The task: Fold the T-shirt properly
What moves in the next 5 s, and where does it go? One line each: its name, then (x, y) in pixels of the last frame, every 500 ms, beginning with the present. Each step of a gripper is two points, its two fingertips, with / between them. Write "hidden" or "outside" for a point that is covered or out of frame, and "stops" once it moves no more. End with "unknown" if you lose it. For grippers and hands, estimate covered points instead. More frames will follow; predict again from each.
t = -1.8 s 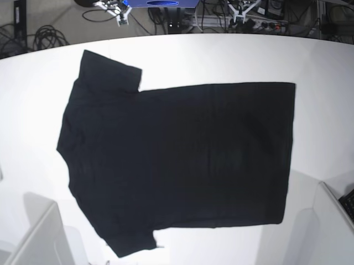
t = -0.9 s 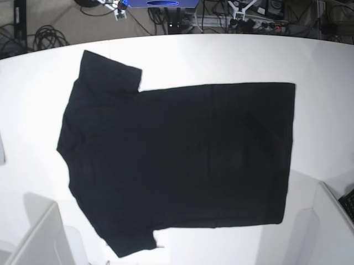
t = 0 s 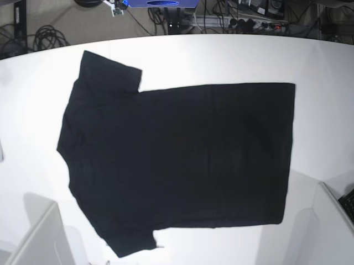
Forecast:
robot's left gripper: outside outside outside (273, 7)/(273, 7) (276, 34)/(276, 34) (293, 46)/(284, 47) (299, 52)/(276, 55) (310, 62)/(290, 68) (309, 71)/(292, 81) (305, 80)/(290, 92) (298, 95)/(284, 106)
robot's right gripper: (117, 3)/(117, 3) (95, 1)/(95, 1) (71, 11)/(71, 11) (52, 42)/(52, 42) (71, 81)/(71, 81) (65, 98)/(54, 90) (72, 90)/(62, 80) (88, 89)/(77, 80) (84, 84)/(81, 82) stops

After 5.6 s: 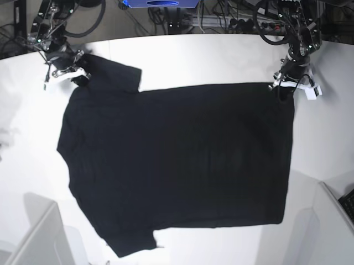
black T-shirt: (172, 153) (173, 140) (175, 129) (177, 128) (177, 131) (179, 138) (178, 144) (179, 149) (179, 153) stops
robot's left gripper: (282, 98)/(282, 98) (285, 85)/(285, 85) (286, 65)/(286, 65) (286, 72)/(286, 72) (283, 90)/(283, 90) (286, 95)/(285, 95) (286, 102)/(286, 102) (290, 109)/(290, 109) (291, 111)/(291, 111) (292, 115)/(292, 115) (293, 115)/(292, 115)
robot's right gripper: (81, 84)/(81, 83) (81, 72)/(80, 71) (82, 56)/(82, 56) (79, 69)/(79, 68) (81, 90)/(80, 90) (83, 111)/(82, 111) (83, 120)/(82, 120) (86, 135)/(86, 135) (84, 142)/(83, 141) (87, 147)/(87, 147) (88, 148)/(88, 147)

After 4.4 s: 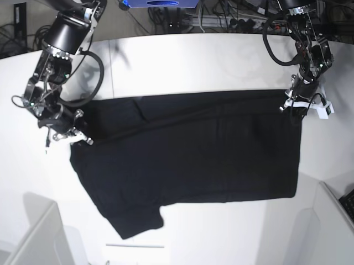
robot's left gripper: (292, 115)/(292, 115) (292, 115)/(292, 115) (293, 115)/(292, 115) (293, 115)/(293, 115) (298, 115)/(288, 124) (332, 121)/(322, 135) (334, 79)/(321, 88) (325, 56)/(314, 65) (317, 76)/(305, 85) (306, 96)/(296, 105) (302, 101)/(292, 110)
robot's right gripper: (86, 147)/(86, 147) (88, 147)/(88, 147) (96, 152)/(96, 151) (94, 151)/(94, 151) (92, 152)/(85, 147) (59, 155)/(52, 149) (67, 122)/(60, 115) (65, 101)/(61, 90) (66, 110)/(62, 99) (66, 120)/(62, 109) (67, 123)/(63, 111)

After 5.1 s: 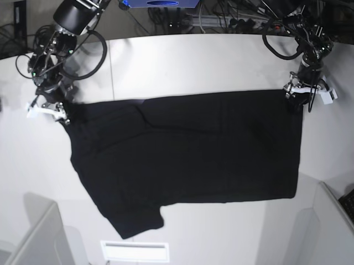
black T-shirt: (179, 154) (179, 150) (183, 132) (186, 115) (191, 106) stops
robot's left gripper: (301, 101)/(290, 110) (295, 101)/(294, 101) (302, 78)/(301, 79) (306, 66)/(305, 66) (314, 60)/(313, 60) (315, 61)/(314, 61) (328, 61)/(310, 69) outside/(349, 85) outside/(344, 89) stops
robot's right gripper: (67, 122)/(63, 111) (65, 115)/(65, 114) (61, 100)/(61, 99) (63, 79)/(63, 78) (72, 64)/(71, 63) (71, 64)/(67, 56) (48, 66)/(45, 59) (38, 104)/(34, 96) (74, 155)/(68, 149) (111, 182)/(93, 175) (125, 179)/(106, 175)

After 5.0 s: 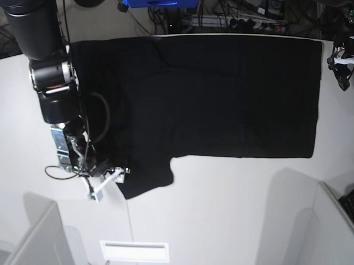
black T-shirt: (191, 103) (191, 103) (191, 103) (191, 103) (191, 103) (191, 103) (191, 103) (191, 102) (192, 101) (192, 98) (193, 93)
robot's left gripper: outside/(344, 90) outside/(343, 95) (343, 126)/(324, 134) (325, 157)/(307, 165) (313, 160)/(295, 168) (305, 159)/(304, 159) (305, 154)/(304, 154) (311, 160)/(310, 160) (313, 158)/(312, 158) (323, 148)/(322, 149) (323, 137)/(322, 137)
robot's right gripper: (125, 179)/(106, 175) (121, 176)/(117, 175) (120, 174)/(120, 174) (119, 174)/(119, 174) (119, 174)/(118, 174) (119, 174)/(118, 173) (119, 175)/(118, 175) (120, 180)/(119, 179) (112, 179)/(111, 179) (112, 172)/(112, 172) (107, 162)/(107, 162)

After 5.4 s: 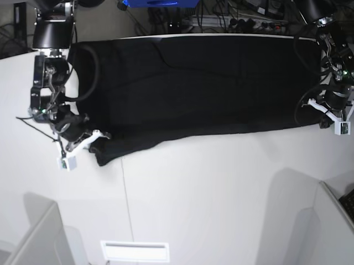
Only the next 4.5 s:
black T-shirt: (194, 88) (194, 81) (195, 77) (196, 74) (196, 73) (196, 73) (196, 73) (197, 74) (198, 99) (199, 118)
robot's left gripper: (322, 127)/(321, 127) (325, 116)/(324, 116) (329, 99)/(328, 99) (328, 87)/(327, 87) (326, 81)/(325, 81) (325, 77)/(324, 77) (336, 79)/(314, 81) (314, 75)/(314, 75) (311, 98)/(311, 98) (324, 119)/(324, 119)
robot's right gripper: (99, 155)/(99, 155) (99, 139)/(99, 139) (93, 118)/(92, 118) (96, 95)/(96, 94) (91, 91)/(90, 91) (91, 87)/(90, 87) (88, 90)/(82, 87) (99, 94)/(99, 94) (104, 115)/(104, 115) (91, 146)/(91, 146)

